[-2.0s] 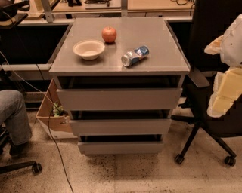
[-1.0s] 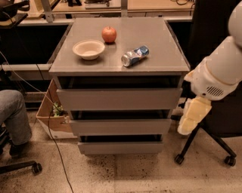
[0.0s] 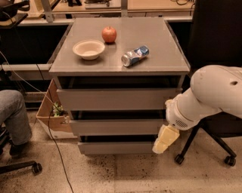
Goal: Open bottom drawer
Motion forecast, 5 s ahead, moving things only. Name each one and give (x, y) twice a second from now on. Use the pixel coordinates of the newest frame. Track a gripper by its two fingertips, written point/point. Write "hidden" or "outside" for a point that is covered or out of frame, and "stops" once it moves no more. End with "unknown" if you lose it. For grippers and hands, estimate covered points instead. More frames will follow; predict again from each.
white robot gripper with yellow fingers: (156, 152)/(166, 103) (145, 160)/(158, 116) (134, 165)/(149, 125) (127, 169)/(141, 133) (123, 175)/(134, 141) (122, 175)/(134, 142) (124, 173)/(137, 142) (126, 170)/(140, 143) (126, 166)/(139, 140) (126, 160)/(139, 137) (126, 157)/(139, 135)

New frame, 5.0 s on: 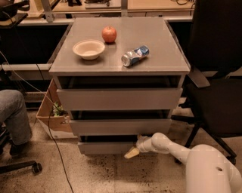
grey bottom drawer: (121, 145) (121, 145) (121, 146) (121, 149) (121, 151) (121, 153) (121, 154) (121, 158) (122, 161) stops
white robot gripper with yellow fingers: (126, 157)/(139, 135) (127, 158)/(138, 137) (128, 156)/(137, 139) (128, 159)/(134, 145) (126, 168)/(135, 146) (126, 173)/(134, 150) (126, 174)/(133, 153) (127, 175)/(129, 163) (127, 177)/(128, 171) (129, 176)/(130, 168) (130, 175)/(132, 165)

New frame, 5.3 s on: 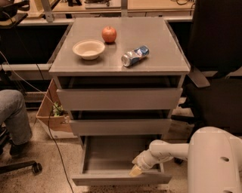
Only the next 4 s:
grey bottom drawer: (122, 162) (122, 162) (122, 162) (122, 162) (122, 164) (122, 166) (122, 167) (122, 168) (123, 169)
white robot gripper with yellow fingers: (131, 175)/(133, 162) (131, 168)/(131, 164) (132, 168)/(130, 166) (132, 171)/(130, 169) (132, 174)/(130, 172) (134, 177)/(132, 175) stops

